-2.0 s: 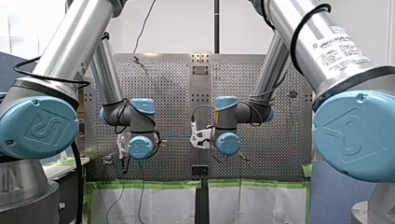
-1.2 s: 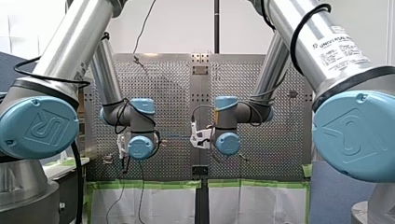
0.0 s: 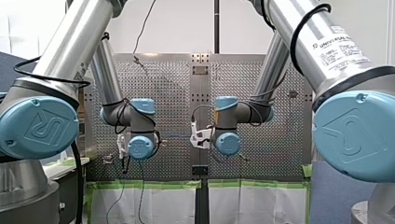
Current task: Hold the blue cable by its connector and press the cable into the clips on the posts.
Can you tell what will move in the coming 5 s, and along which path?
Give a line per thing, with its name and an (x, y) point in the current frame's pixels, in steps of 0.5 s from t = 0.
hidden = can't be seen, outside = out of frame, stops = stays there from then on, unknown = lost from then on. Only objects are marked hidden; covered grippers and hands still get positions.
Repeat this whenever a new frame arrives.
blue cable: (143, 175) (142, 176) (141, 179) (143, 180) (144, 178) (146, 174) (145, 164) (143, 154) (141, 144) (132, 136) (125, 130)
robot's left gripper: (155, 136) (156, 137) (156, 143) (156, 143) (156, 143) (161, 138) (158, 124) (157, 103) (147, 91) (136, 80) (131, 68)
robot's right gripper: (210, 133) (210, 133) (209, 150) (212, 155) (213, 149) (210, 139) (204, 116) (197, 86) (197, 82) (193, 78) (183, 76)

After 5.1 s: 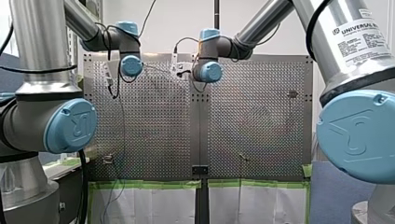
blue cable: (124, 129) (118, 125) (115, 123) (115, 123) (116, 123) (113, 124) (111, 124) (110, 124) (113, 124) (117, 126) (121, 127)
robot's left gripper: (130, 66) (123, 63) (122, 59) (122, 59) (125, 59) (123, 61) (124, 64) (123, 65) (124, 66) (123, 68) (127, 73)
robot's right gripper: (181, 73) (178, 63) (175, 64) (176, 62) (177, 64) (182, 64) (183, 65) stops

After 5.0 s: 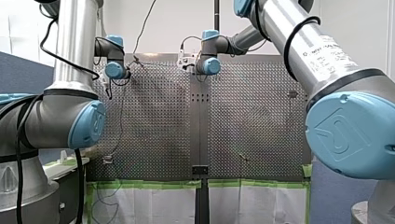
robot's left gripper: (127, 73) (124, 77) (123, 74) (125, 61) (125, 62) (130, 58) (131, 58) (131, 58) (137, 59) (139, 53) (146, 58)

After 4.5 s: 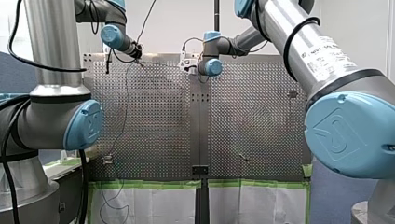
robot's left gripper: (139, 53) (146, 58) (149, 61) (149, 61) (149, 61) (152, 63) (151, 64) (149, 64) (150, 63) (150, 65) (161, 84)
robot's right gripper: (188, 68) (188, 68) (187, 68) (187, 68) (187, 68) (187, 68) (187, 68) (187, 68) (188, 68) (189, 73) (193, 88)

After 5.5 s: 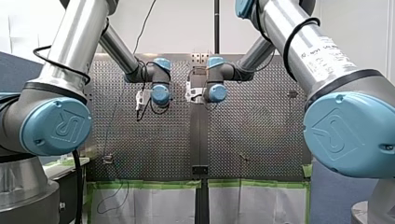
blue cable: (120, 125) (119, 124) (122, 122) (128, 121) (137, 121) (146, 122) (156, 123) (161, 123) (165, 122) (168, 121) (171, 120)
robot's left gripper: (164, 103) (169, 118) (171, 126) (175, 136) (181, 146) (194, 158) (206, 168) (212, 166) (215, 168) (219, 168) (224, 167)
robot's right gripper: (198, 98) (204, 107) (214, 120) (224, 151) (242, 179) (261, 203) (270, 198) (279, 183) (270, 178) (271, 175) (288, 157)

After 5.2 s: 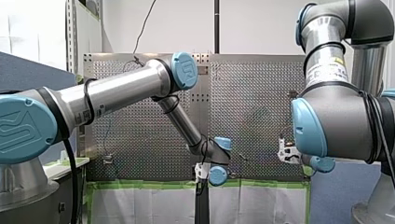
robot's left gripper: (223, 169) (226, 165) (228, 163) (229, 163) (226, 156) (222, 154) (226, 153) (223, 161) (221, 159) (222, 154) (223, 158)
robot's right gripper: (290, 149) (290, 156) (293, 157) (292, 156) (292, 154) (287, 158) (286, 156) (283, 159) (283, 152) (281, 148) (281, 148)

